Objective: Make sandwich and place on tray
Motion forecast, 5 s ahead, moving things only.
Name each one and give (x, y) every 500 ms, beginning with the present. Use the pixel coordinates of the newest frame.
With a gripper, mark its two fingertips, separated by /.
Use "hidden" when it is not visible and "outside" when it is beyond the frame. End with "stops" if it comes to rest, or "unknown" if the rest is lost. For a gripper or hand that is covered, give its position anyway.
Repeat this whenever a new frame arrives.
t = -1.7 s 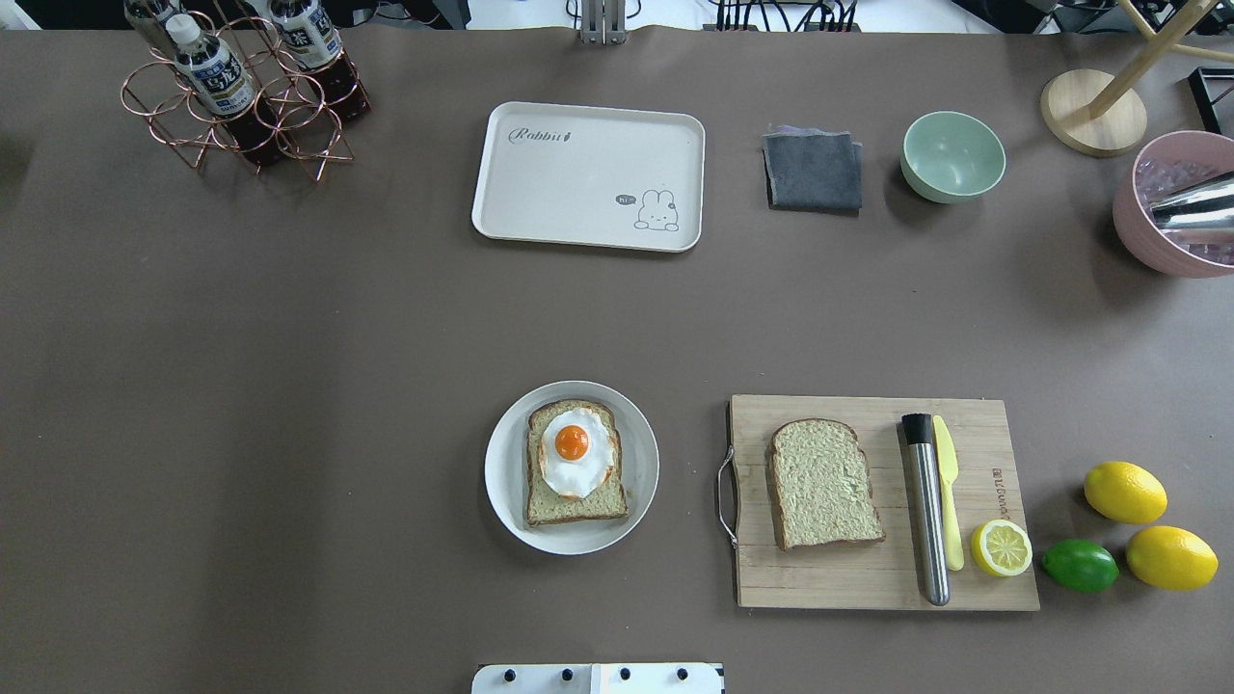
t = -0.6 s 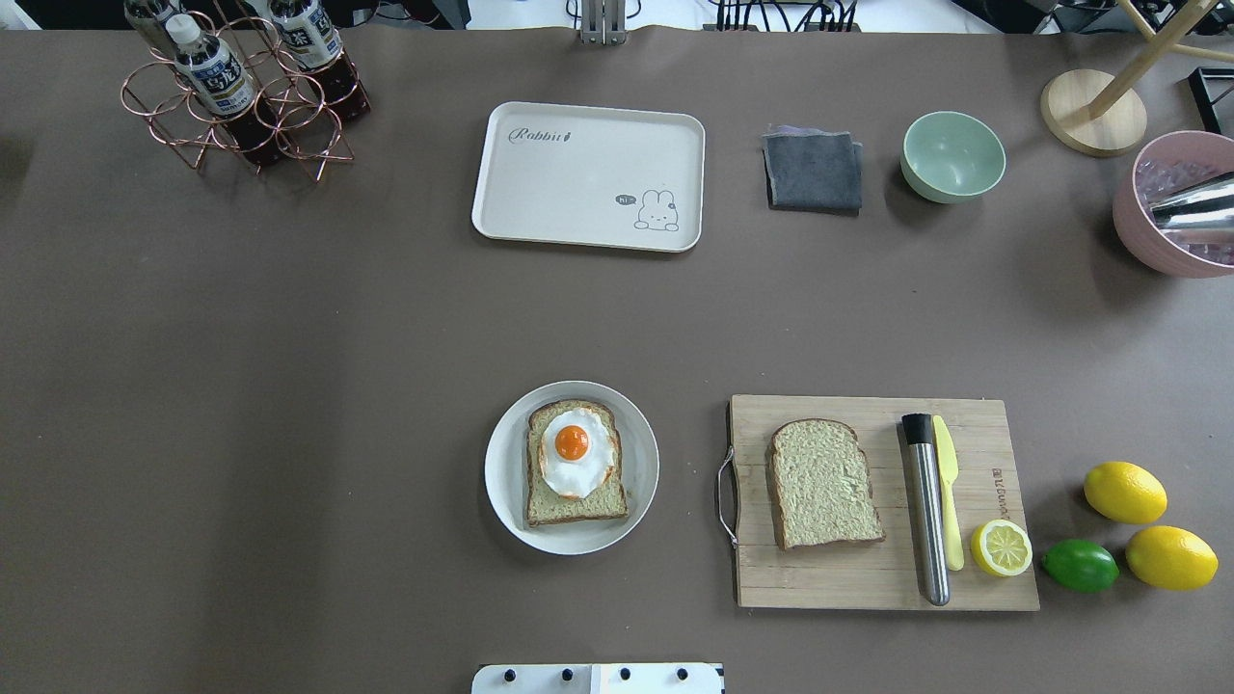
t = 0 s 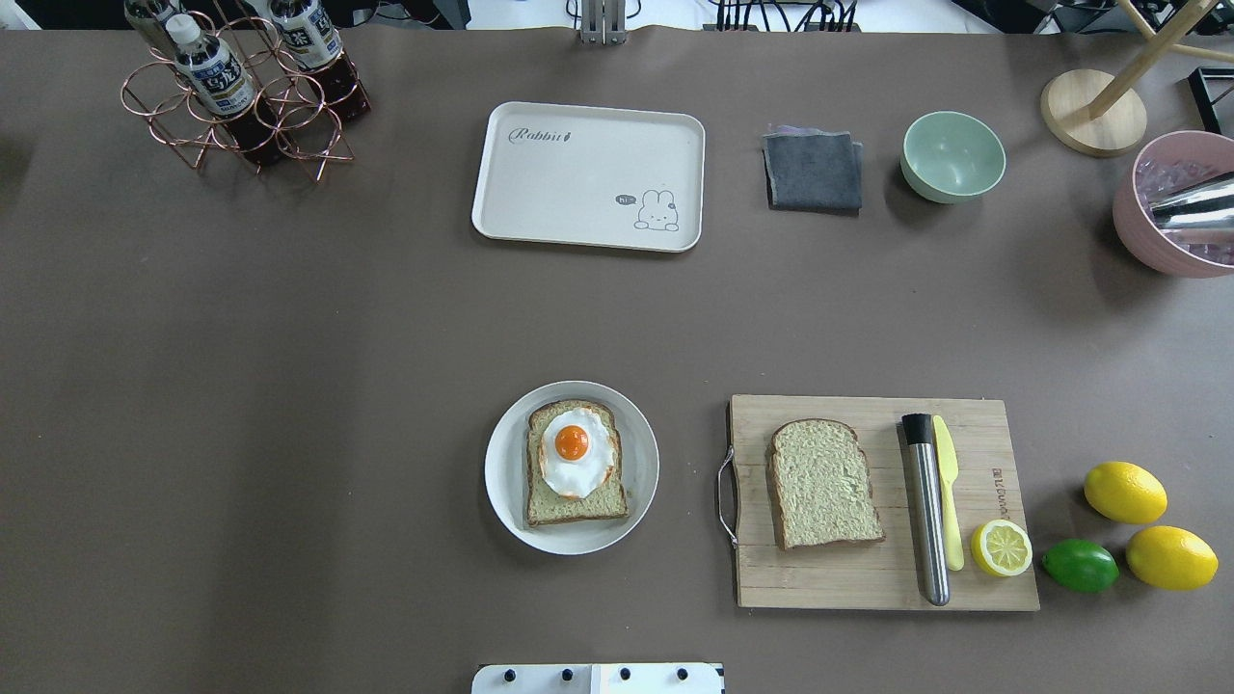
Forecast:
robot's right gripper: outside outside outside outside outside outside (1195, 379)/outside (1035, 372)/(1099, 374) (901, 423)/(968, 427) (826, 475)/(884, 477) (824, 483)/(875, 485)

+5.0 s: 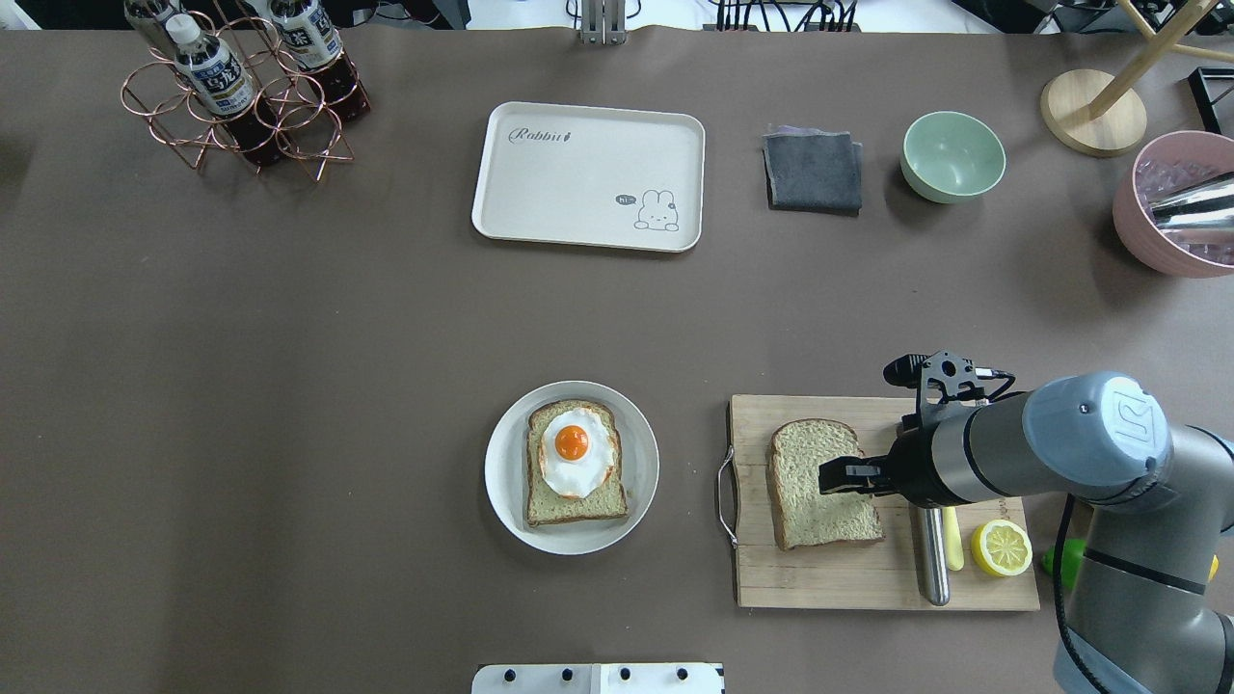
plain bread slice: (823, 484) (821, 484) (818, 484) (789, 465) (739, 451) (656, 449) (589, 474) (578, 469) (572, 461) stops
robot's right gripper: (825, 483)/(875, 484) (833, 476)/(882, 478) (840, 477)/(867, 478) (844, 470)/(848, 470) (782, 436)/(785, 436) (702, 439)/(705, 440) (627, 468)/(630, 469) (610, 464)/(612, 465) (608, 454)/(611, 455) stops

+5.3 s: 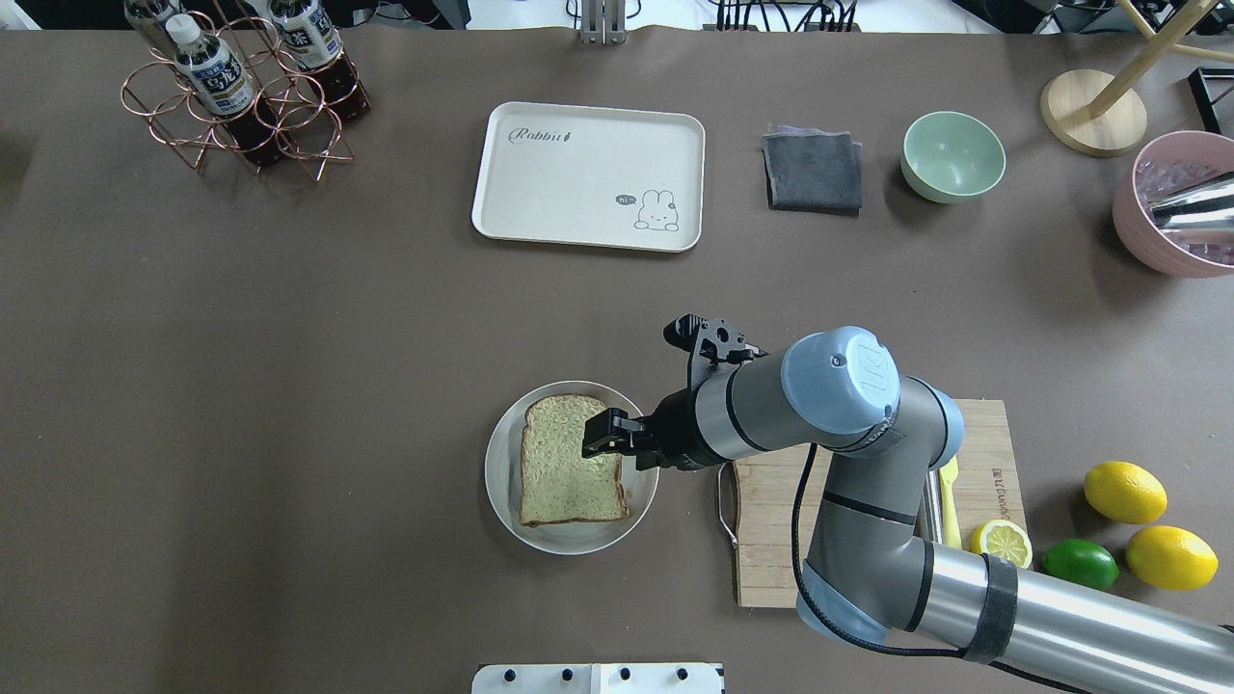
robot's left gripper: outside outside outside outside (36, 371)/(95, 376) (199, 396)/(260, 394) (298, 422)/(366, 418) (390, 461)/(458, 460) (450, 484)/(505, 484) (462, 485)/(504, 485) (473, 484)/(507, 484)
robot's right gripper: (592, 448)/(635, 457) (629, 397)/(692, 416) (734, 327)/(798, 341) (909, 322)/(970, 325) (1069, 332)/(1133, 331) (1182, 348)/outside outside outside outside stops

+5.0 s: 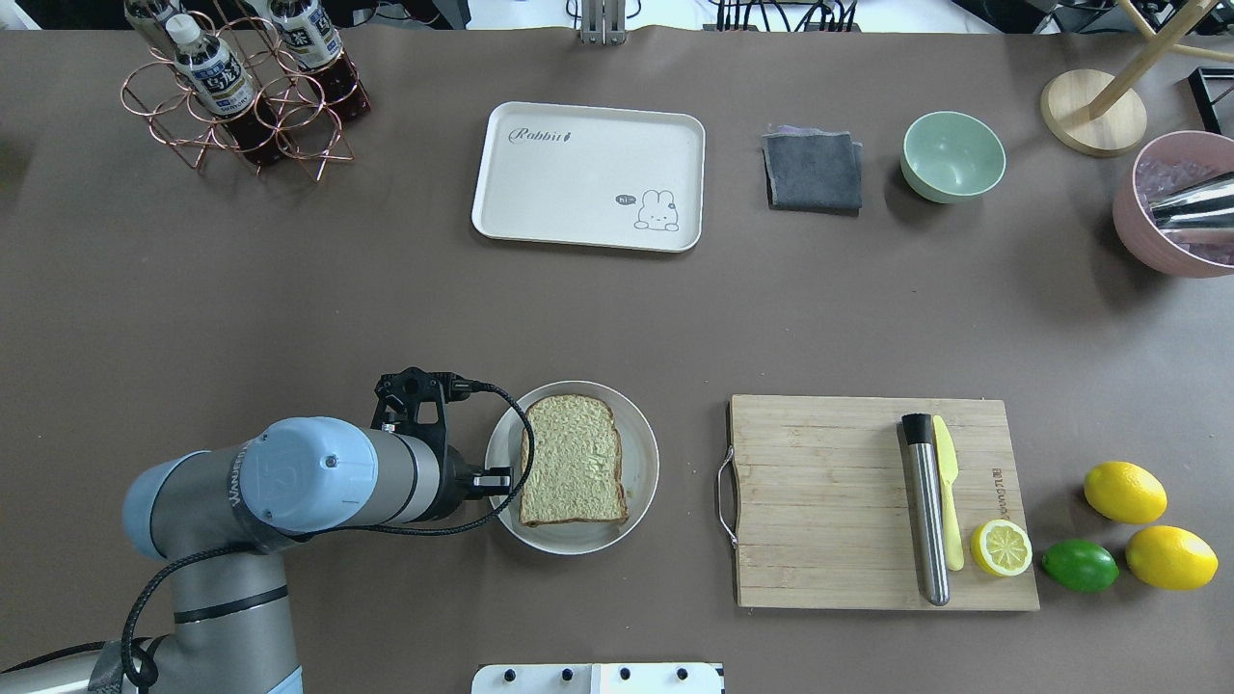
plain bread slice: (571, 459) (572, 461) (574, 466) (578, 444) (597, 427) (606, 358) (599, 256) (596, 192) (596, 177) (596, 162) (596, 156)
round white plate: (571, 467) (572, 468) (576, 472) (577, 448) (595, 432) (604, 364) (594, 264) (590, 199) (590, 183) (590, 167) (590, 160)
robot's left gripper: (473, 484)/(506, 484) (484, 480)/(510, 480) (496, 473)/(503, 473) (496, 447)/(498, 446) (513, 439)/(515, 439) (527, 382)/(528, 381) (518, 270)/(520, 270) (512, 205)/(514, 205) (516, 191)/(518, 191) (523, 174)/(524, 173) (523, 166)/(530, 164)

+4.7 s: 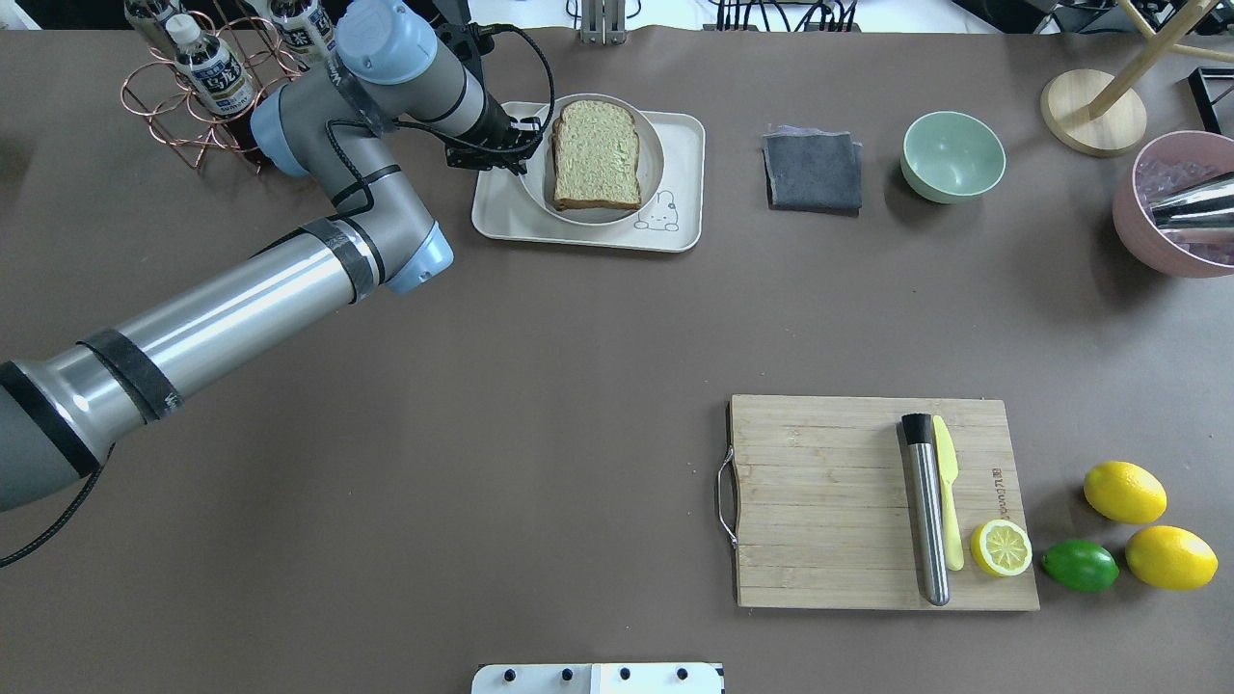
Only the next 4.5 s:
robot's left gripper: (522, 171)/(524, 170) (509, 168)/(542, 157) (427, 212)/(491, 192) (199, 260)/(278, 256) outside outside outside outside outside outside

